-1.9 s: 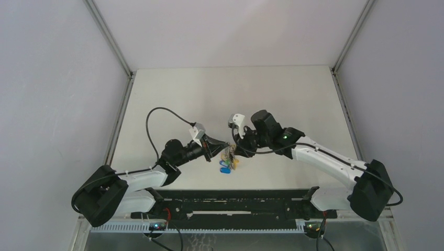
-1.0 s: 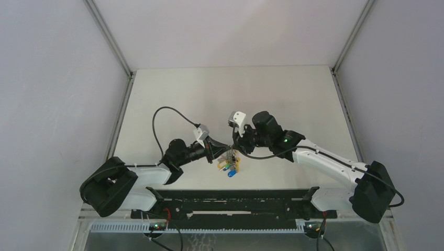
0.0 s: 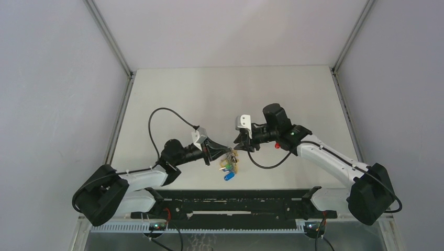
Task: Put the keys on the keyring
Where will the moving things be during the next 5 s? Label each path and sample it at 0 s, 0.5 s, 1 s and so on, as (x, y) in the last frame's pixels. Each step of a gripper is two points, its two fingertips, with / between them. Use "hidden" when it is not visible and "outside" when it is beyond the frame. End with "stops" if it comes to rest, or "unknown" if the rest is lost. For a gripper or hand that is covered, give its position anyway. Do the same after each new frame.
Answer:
robot's right gripper: (234, 147)/(234, 142) (233, 152)/(232, 148) (232, 155)/(231, 151) (232, 154)/(231, 152) (231, 151)/(231, 151) (233, 150)/(233, 150) stops

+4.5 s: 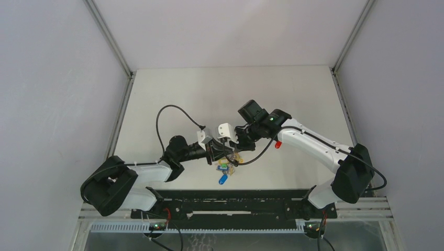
robot's right gripper: (235, 152)/(235, 151) (235, 152)/(235, 151) (236, 150)/(236, 149) (239, 147)/(239, 144) (237, 142)/(238, 139) (236, 145)/(236, 142) (236, 145)/(236, 145) (238, 147)/(238, 147) (239, 143)/(239, 140) (235, 144)/(235, 139) (233, 146)/(233, 145)

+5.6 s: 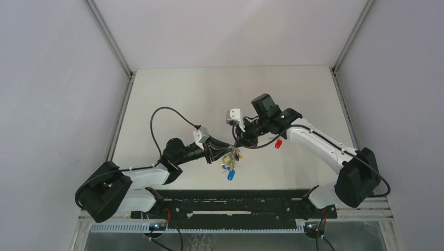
robot's right gripper: (235, 146)/(235, 146) (239, 150)/(239, 149) (237, 151)/(237, 150) (237, 152)/(237, 151) (237, 152)/(237, 150) (243, 146)/(244, 138) (241, 145)/(242, 139) (237, 147)/(237, 144) (239, 148)/(238, 147) stops

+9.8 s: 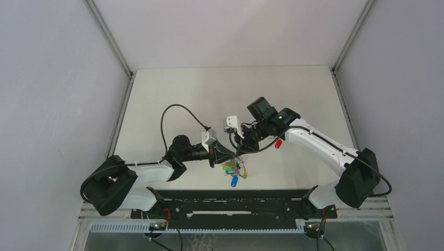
robot's right gripper: (237, 154)/(237, 153) (238, 150)/(238, 150) (245, 154)/(245, 154) (243, 147)/(243, 144) (238, 150)/(237, 147) (239, 152)/(239, 152) (238, 153)/(238, 152) (238, 151)/(238, 150) (238, 146)/(238, 143) (235, 150)/(235, 147) (234, 151)/(233, 148)

